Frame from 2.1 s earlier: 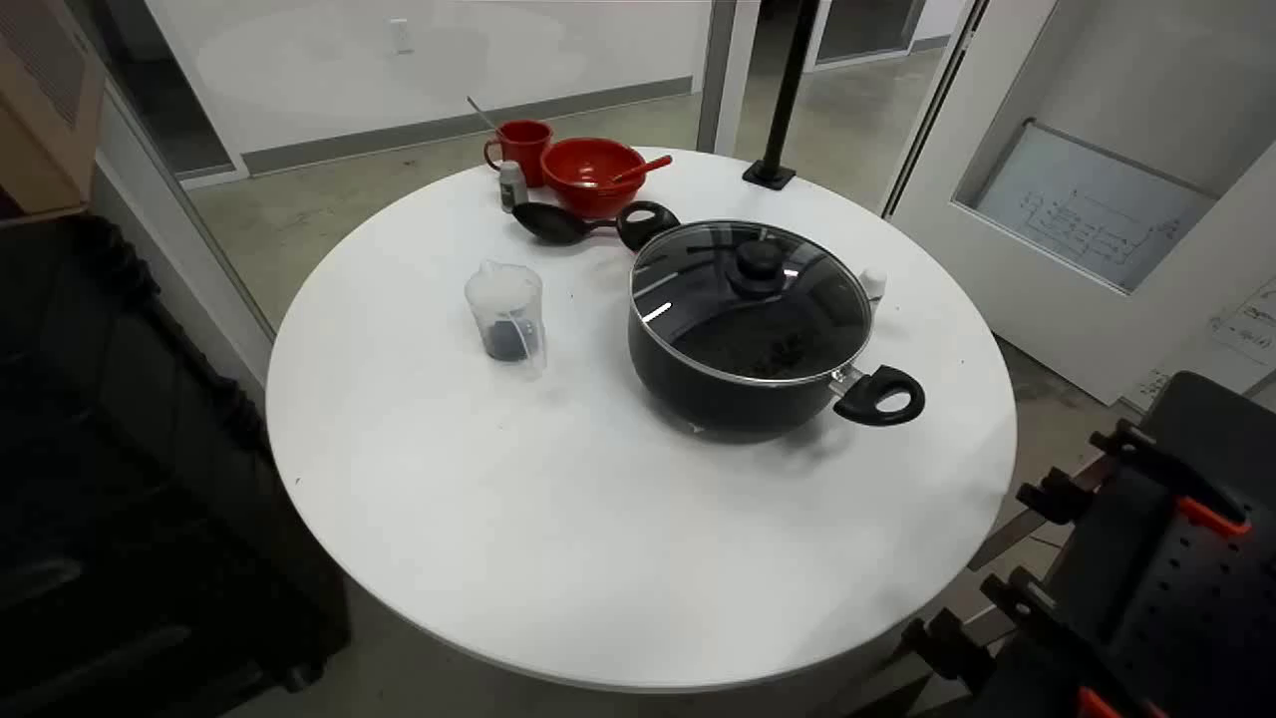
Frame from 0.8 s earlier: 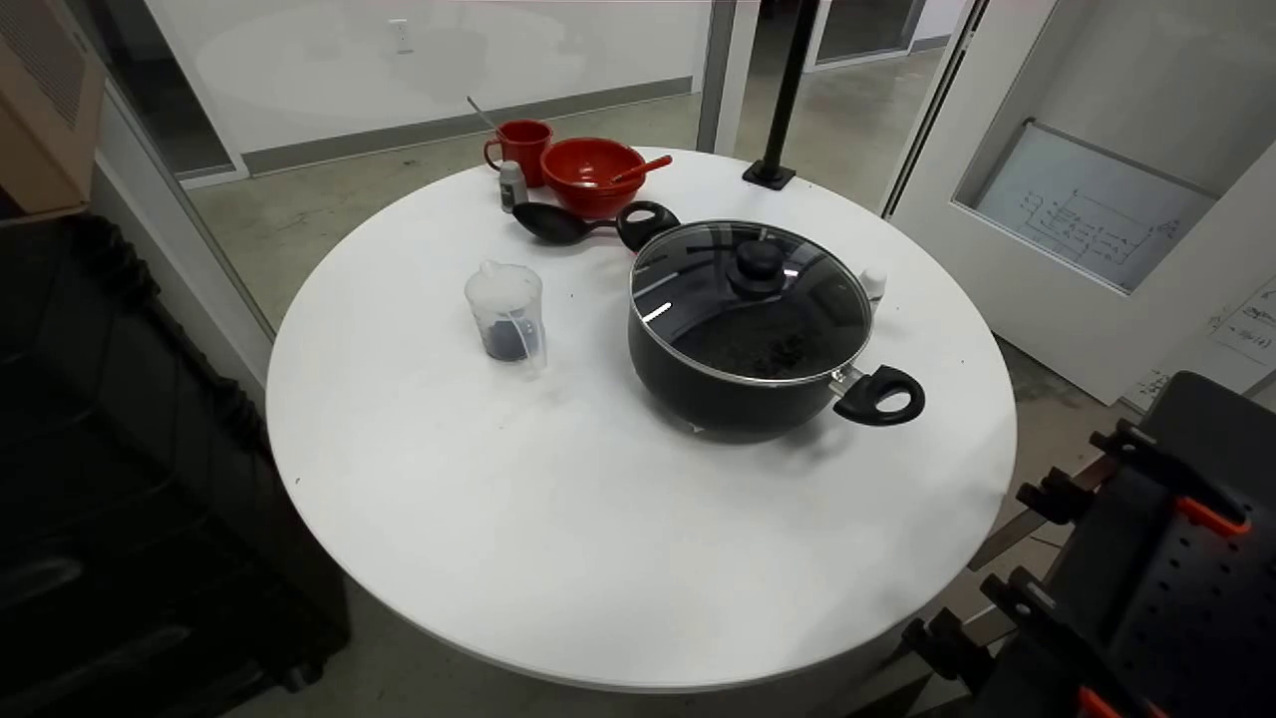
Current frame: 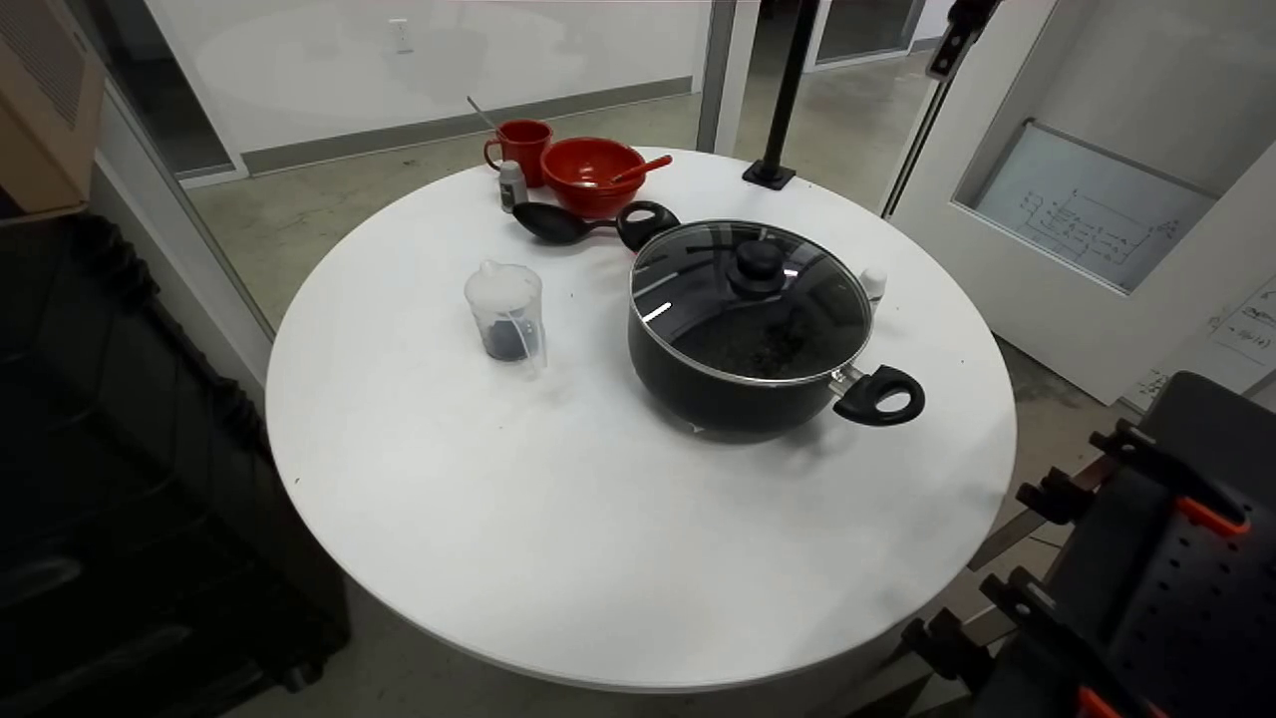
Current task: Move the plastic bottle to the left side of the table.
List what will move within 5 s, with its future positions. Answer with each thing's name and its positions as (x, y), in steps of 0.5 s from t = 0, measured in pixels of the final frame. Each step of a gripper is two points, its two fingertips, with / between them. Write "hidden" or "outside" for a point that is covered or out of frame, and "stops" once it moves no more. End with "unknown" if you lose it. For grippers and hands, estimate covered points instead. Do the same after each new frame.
small white plastic bottle: (867, 297) (867, 297) (867, 297) (867, 297) (867, 297) (868, 284) (868, 243) (869, 202) (845, 124) (784, 1) (699, 20)
gripper: (960, 42)/(936, 79) (940, 130)/(917, 163) (906, 186)/(884, 221) (883, 215)/(862, 249) (880, 253)/(862, 287) (882, 266)/(867, 297) (877, 275)/(870, 289) (871, 240)/(864, 253) (897, 84)/(888, 99) outside outside

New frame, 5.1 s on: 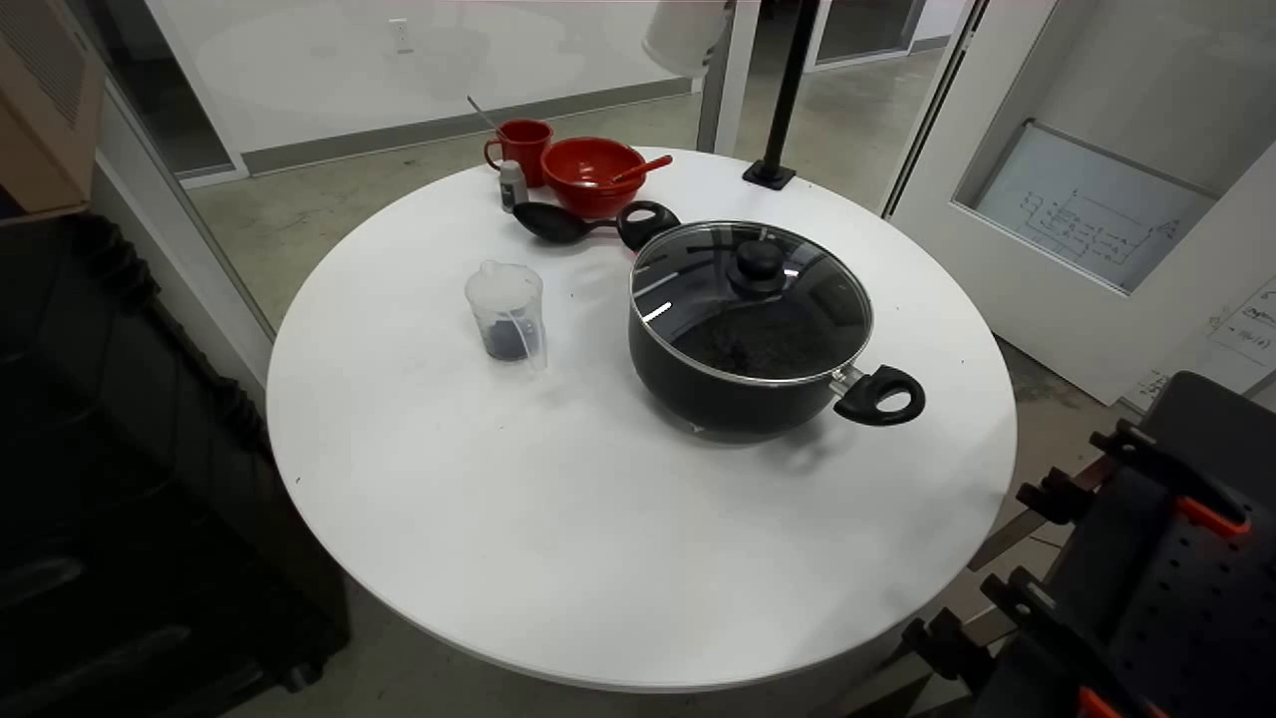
small white plastic bottle: (688, 22) (692, 215) (662, 320) (605, 319) (542, 283) (581, 305) (597, 358) (570, 400) (547, 420) (540, 425) (537, 425)
gripper: outside (705, 163)/(734, 195) (686, 293)/(719, 326) (592, 253)/(613, 289) (551, 238)/(567, 274) (588, 263)/(602, 296) (608, 328)/(618, 356) (572, 368)/(581, 395) (548, 389)/(556, 416) (532, 383)/(543, 425) (510, 344)/(523, 414)

